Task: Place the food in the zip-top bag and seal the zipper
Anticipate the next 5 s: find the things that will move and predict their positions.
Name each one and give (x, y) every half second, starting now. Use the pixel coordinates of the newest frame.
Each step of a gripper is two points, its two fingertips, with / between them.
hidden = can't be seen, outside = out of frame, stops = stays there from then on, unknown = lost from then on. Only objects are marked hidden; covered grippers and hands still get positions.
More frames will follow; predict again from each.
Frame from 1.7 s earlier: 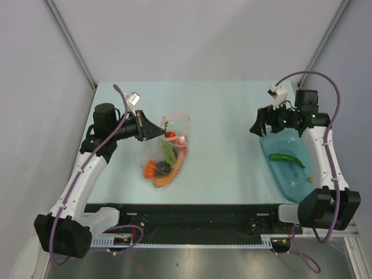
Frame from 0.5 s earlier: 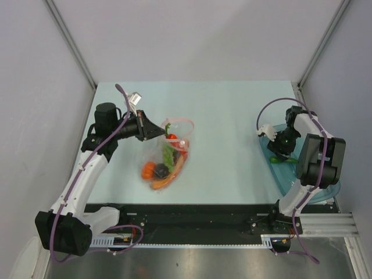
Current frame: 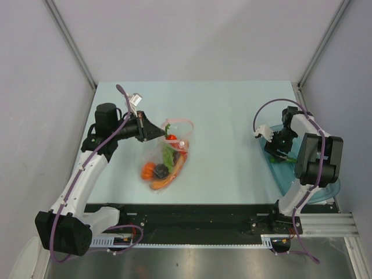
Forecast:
green chili pepper: (287, 160) (263, 142) (240, 124) (215, 108) (180, 109) (175, 140) (170, 163) stops
robot's right gripper: (278, 162)/(281, 152) (285, 159)/(287, 155) (281, 136)/(284, 132) (208, 103)/(212, 100) (178, 102)/(181, 101) (171, 139)/(174, 138) (168, 154)/(174, 144) (219, 131)/(230, 119) (296, 164)/(305, 157) (308, 171)/(314, 165) (309, 180)/(315, 175)

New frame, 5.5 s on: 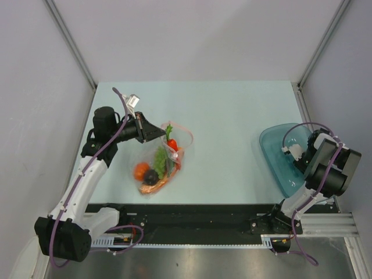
clear zip-top bag with toy food: (163, 159) (163, 159) (163, 159) (163, 159) (163, 159) (162, 160) (166, 152) (169, 150) (166, 161) stops
green chili pepper: (169, 166) (169, 166) (169, 166) (169, 166) (169, 166) (169, 167) (172, 161) (174, 160) (173, 174) (173, 177) (174, 179)
small orange-brown food piece: hidden hidden hidden hidden hidden (182, 148) (184, 153) (186, 156) hidden hidden hidden
robot's left gripper: (165, 131)/(165, 131) (164, 131)/(164, 131) (164, 132)/(164, 132) (164, 132)/(164, 132) (164, 132)/(164, 132) (164, 132)/(164, 132) (160, 134)/(160, 134) (161, 138)/(161, 138) (166, 143)/(170, 148) (150, 141)/(151, 168) (164, 149)/(156, 171)
robot's right gripper: (311, 182)/(313, 180) (274, 146)/(276, 144) (204, 136)/(205, 134) (176, 146)/(177, 144) (178, 145)/(182, 135) (190, 141)/(194, 136) (182, 139)/(182, 139) (170, 135)/(170, 135) (167, 142)/(167, 142) (165, 145)/(165, 145) (160, 146)/(160, 146)

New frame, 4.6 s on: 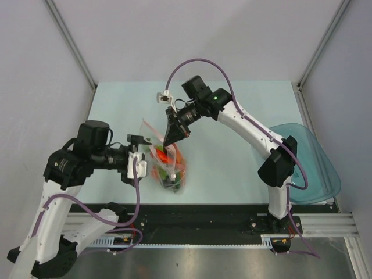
clear zip-top bag with toy food: (166, 159) (163, 162) (162, 164) (162, 165) (161, 170) (174, 161) (178, 159) (179, 159) stops
green chili pepper: (173, 177) (174, 179) (175, 180) (176, 181) hidden (189, 160) (192, 164) stops
robot's left gripper: (152, 145)/(149, 172) (170, 150)/(159, 171) (176, 158)/(165, 171) (167, 169)/(166, 169) (174, 156)/(174, 156) (180, 131)/(180, 131) (181, 134)/(181, 134) (183, 136)/(183, 136) (181, 134)/(186, 143) (192, 131)/(197, 143) (192, 130)/(196, 141)
robot's right gripper: (164, 145)/(164, 145) (158, 147)/(158, 147) (152, 152)/(152, 152) (151, 153)/(151, 153) (171, 128)/(174, 120) (206, 117)/(211, 107) (197, 144)/(198, 131) (190, 142)/(191, 136) (190, 138)/(190, 138) (191, 138)/(191, 138) (193, 141)/(193, 141)

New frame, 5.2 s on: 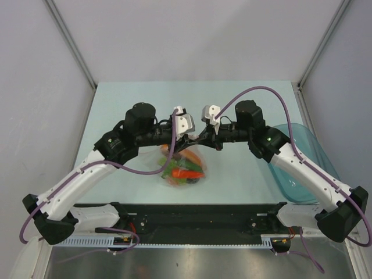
clear zip-top bag with toy food: (181, 160) (181, 161) (181, 158) (192, 153) (194, 150) (191, 126) (185, 105) (184, 132) (183, 144) stops
green chili pepper: (189, 164) (189, 165) (193, 166) (199, 162) (203, 159) (199, 136) (191, 103) hidden hidden hidden hidden
robot's left gripper: (195, 131)/(198, 142) (196, 138)/(196, 139) (183, 136)/(183, 137) (163, 135)/(164, 136) (153, 133)/(154, 134) (155, 107)/(155, 108) (154, 92)/(155, 93) (154, 151)/(154, 151) (150, 164)/(156, 178) (141, 134)/(156, 148) (122, 133)/(140, 135)
robot's right gripper: (193, 142)/(193, 142) (194, 141)/(194, 141) (203, 137)/(203, 137) (215, 131)/(215, 131) (222, 126)/(222, 126) (220, 102)/(220, 102) (212, 91)/(212, 91) (205, 156)/(205, 156) (215, 179)/(215, 166) (235, 145)/(246, 130) (248, 132)/(263, 128)

